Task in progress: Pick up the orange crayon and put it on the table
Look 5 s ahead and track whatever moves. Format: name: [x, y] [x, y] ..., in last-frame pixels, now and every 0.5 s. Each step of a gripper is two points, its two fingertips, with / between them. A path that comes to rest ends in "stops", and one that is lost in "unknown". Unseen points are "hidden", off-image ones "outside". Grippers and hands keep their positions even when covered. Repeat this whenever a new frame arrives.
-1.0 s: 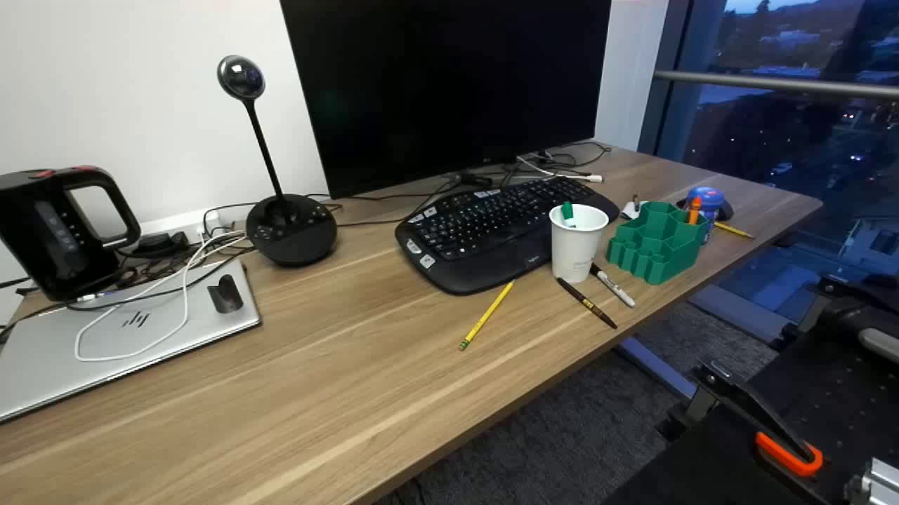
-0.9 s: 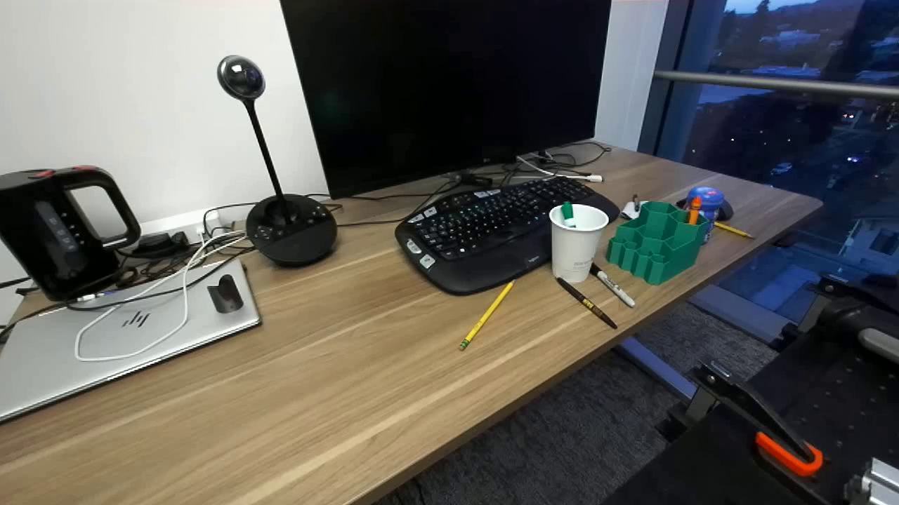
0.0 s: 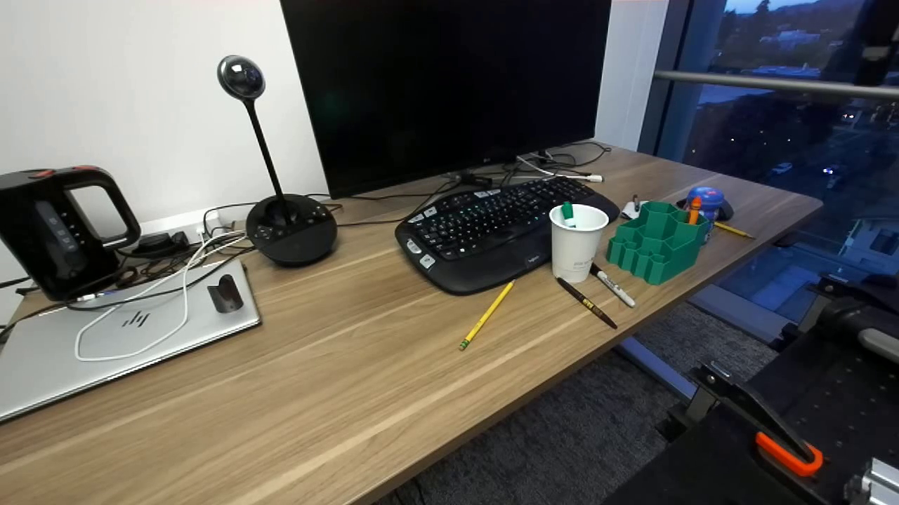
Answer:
orange crayon: [691, 229] [691, 229] [691, 229] [691, 229] [691, 229] [692, 227] [695, 220] [712, 187] [739, 143] [759, 146] [726, 192]
green desk organizer: [657, 243] [657, 243] [657, 243] [657, 243] [657, 243] [661, 242] [672, 242] stops
gripper: outside/[875, 83] [804, 123]/[758, 140] [751, 169]/[703, 184] [724, 183]/[675, 197] [711, 192]/[666, 204] [694, 206]/[677, 210] [698, 203]/[689, 205] [702, 170]/[692, 172] [747, 107]/[736, 109] [765, 126]/[754, 128] [726, 181]/[716, 183]

